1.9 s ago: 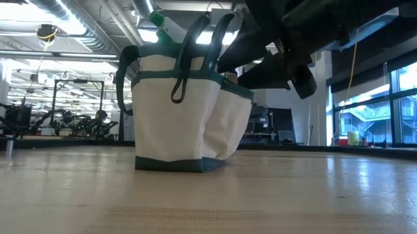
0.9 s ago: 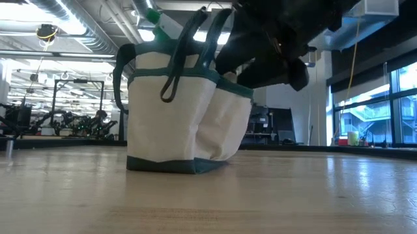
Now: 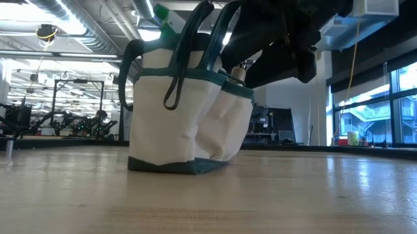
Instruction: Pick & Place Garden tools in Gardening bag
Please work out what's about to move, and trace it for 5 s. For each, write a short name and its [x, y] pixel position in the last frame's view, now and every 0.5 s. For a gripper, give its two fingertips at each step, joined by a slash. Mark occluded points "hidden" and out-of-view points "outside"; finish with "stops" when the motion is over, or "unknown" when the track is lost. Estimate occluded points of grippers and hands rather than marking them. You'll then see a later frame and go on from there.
canvas gardening bag with green trim: [186, 106] [185, 106] [184, 105] [184, 105] [184, 105] [184, 105] [184, 105] [180, 106] [169, 107] [162, 108] [161, 107]
wooden-handled metal trowel: [237, 78] [235, 75] [235, 73] [235, 73] [235, 73] [235, 73] [234, 75] [229, 78] [220, 81] [212, 83] [211, 80]
robot's right gripper: [218, 71]/[237, 90] [222, 56]/[238, 78] [242, 52]/[253, 76] [278, 31]/[282, 39] [276, 22]/[276, 23] [267, 12]/[267, 12] [256, 5]/[256, 5] [253, 15]/[253, 15] [242, 33]/[242, 33] [242, 34]/[242, 34] [235, 14]/[237, 18]

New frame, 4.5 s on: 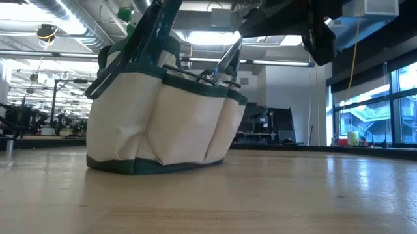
canvas gardening bag with green trim: [162, 108] [161, 107] [161, 107] [161, 107] [161, 107] [165, 106] [169, 105] stops
wooden-handled metal trowel: [212, 83] [211, 80] [210, 77] [210, 77] [210, 77] [217, 78] [222, 79] [224, 78] stops
robot's left gripper: outside outside outside [72, 68]/[70, 59] [89, 95]/[89, 95] [101, 104]/[101, 104] [118, 118]/[118, 118] [117, 109]/[117, 109] [104, 112]/[104, 112] [97, 95]/[97, 95] [92, 80]/[92, 80]
robot's right gripper: [242, 34]/[242, 34] [235, 14]/[237, 18] outside [290, 72]/[292, 78] [258, 109]/[258, 109] [244, 104]/[244, 104] [231, 103]/[231, 103] [228, 101]/[228, 101] [230, 101]/[230, 101] [239, 72]/[239, 72] [275, 20]/[275, 20]

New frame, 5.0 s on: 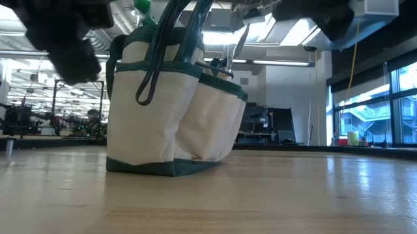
robot's left gripper: [92, 80]/[92, 80] [86, 65]/[86, 64] [101, 11]/[101, 11] [76, 0]/[76, 0] [82, 19]/[82, 19] [100, 36]/[100, 36] [110, 46]/[110, 46] [117, 67]/[117, 67] [111, 71]/[111, 71] [102, 53]/[102, 53] [94, 45]/[94, 45]
robot's right gripper: [275, 20]/[275, 20] outside outside [331, 5]/[331, 5] [322, 34]/[322, 34] [327, 53]/[327, 53] [330, 60]/[330, 60] [324, 68]/[324, 68] [324, 75]/[324, 75] stops

